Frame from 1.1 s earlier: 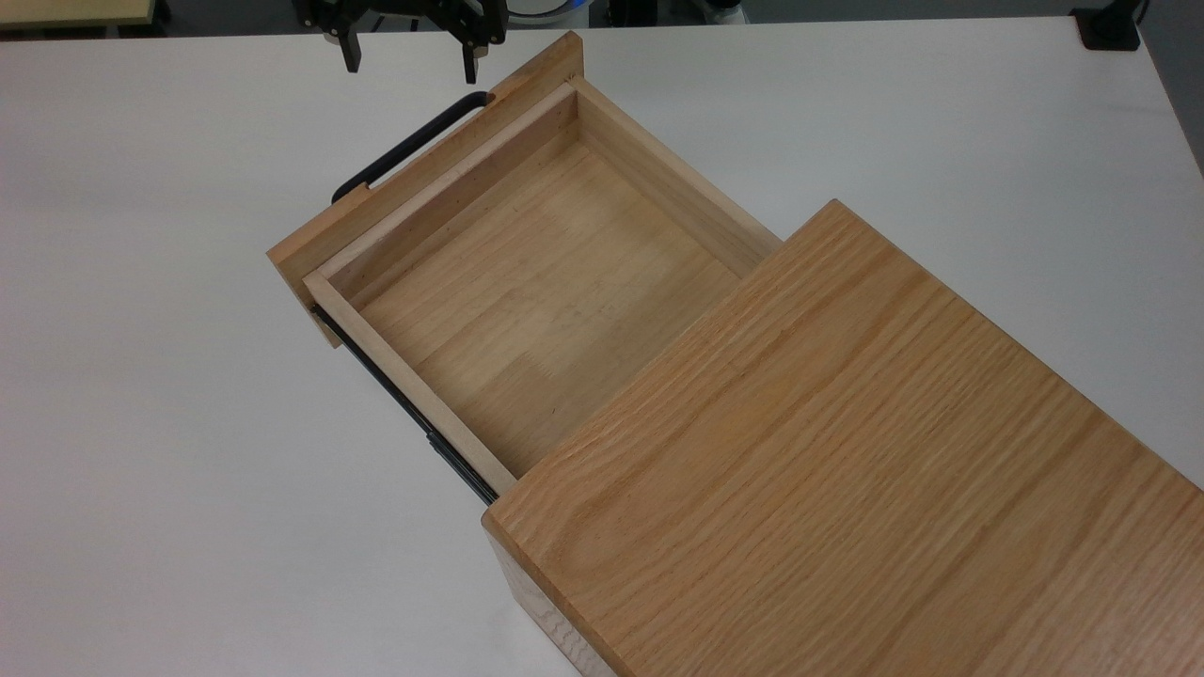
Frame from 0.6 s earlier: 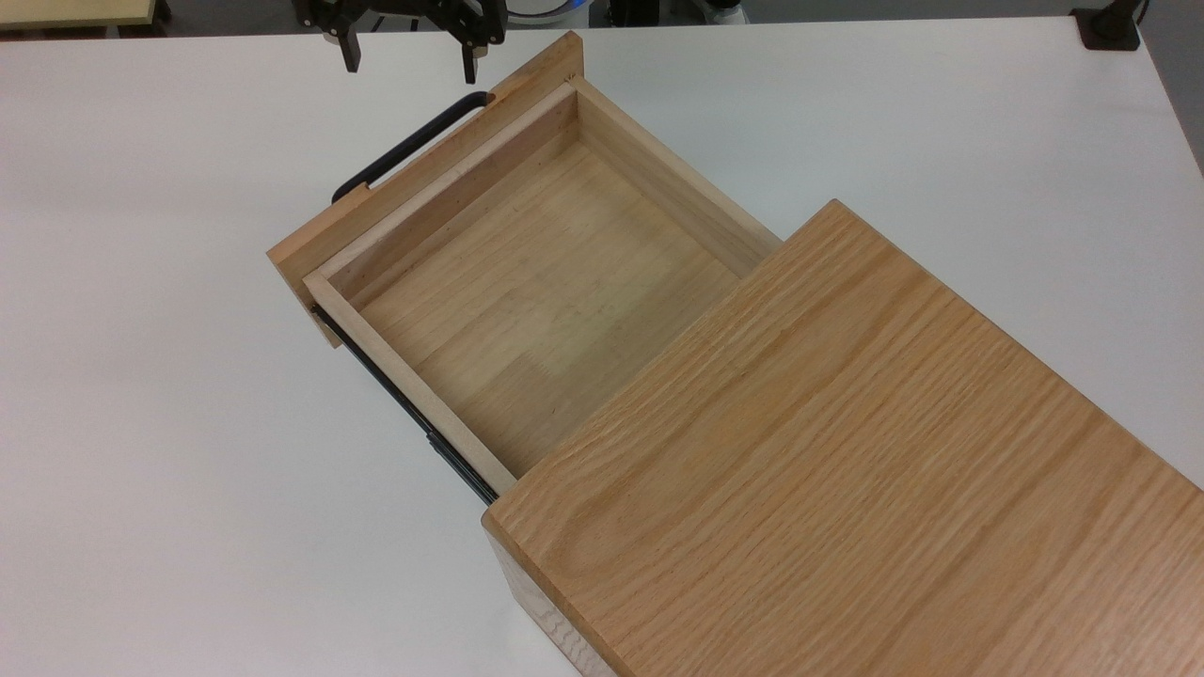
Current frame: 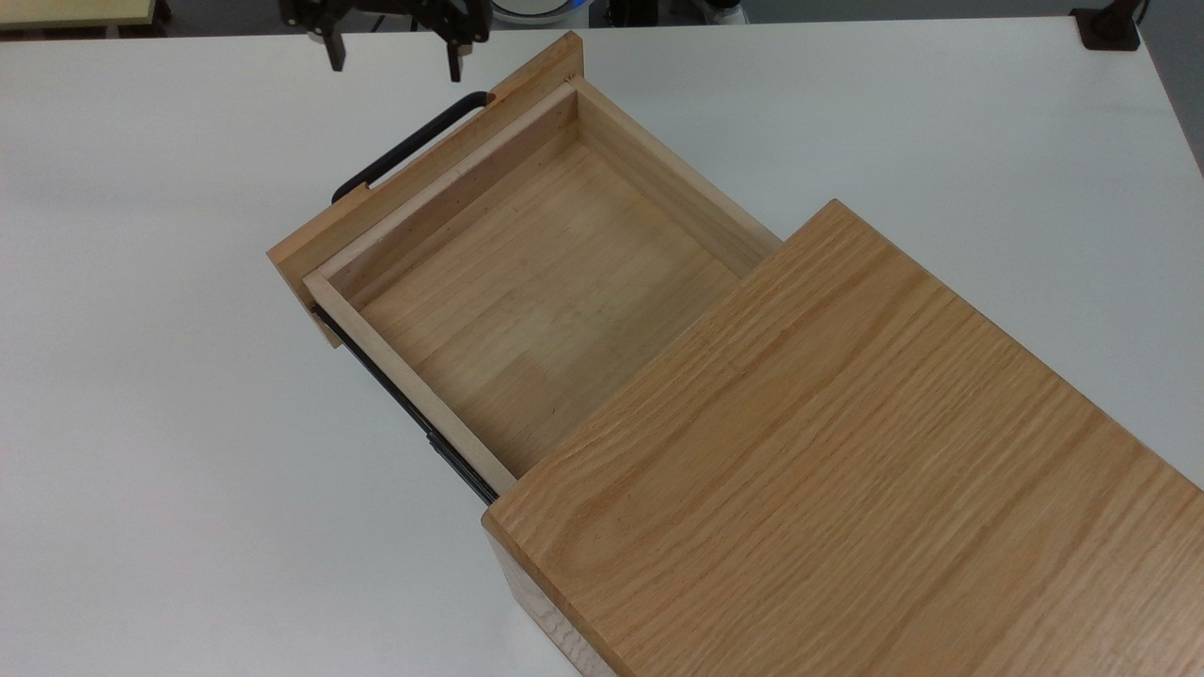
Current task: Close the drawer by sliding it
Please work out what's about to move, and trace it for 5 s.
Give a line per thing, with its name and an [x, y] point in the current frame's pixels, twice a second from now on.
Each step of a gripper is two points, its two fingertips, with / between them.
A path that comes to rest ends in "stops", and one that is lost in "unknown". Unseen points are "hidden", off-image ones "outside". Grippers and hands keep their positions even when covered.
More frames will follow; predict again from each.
wooden drawer with black handle: [546, 282] [546, 282] [552, 290] [575, 312] [625, 359] [699, 427] [752, 477] [777, 502] stops
gripper: [346, 70]/[453, 79] [311, 88]/[403, 71] [370, 146]/[379, 145] [416, 189]/[416, 189] [455, 238]/[455, 238] [514, 299]/[514, 299] [571, 362]/[571, 362] [582, 375]/[582, 375] [593, 385]/[594, 385] [538, 366]/[539, 366] [432, 196]/[438, 199]

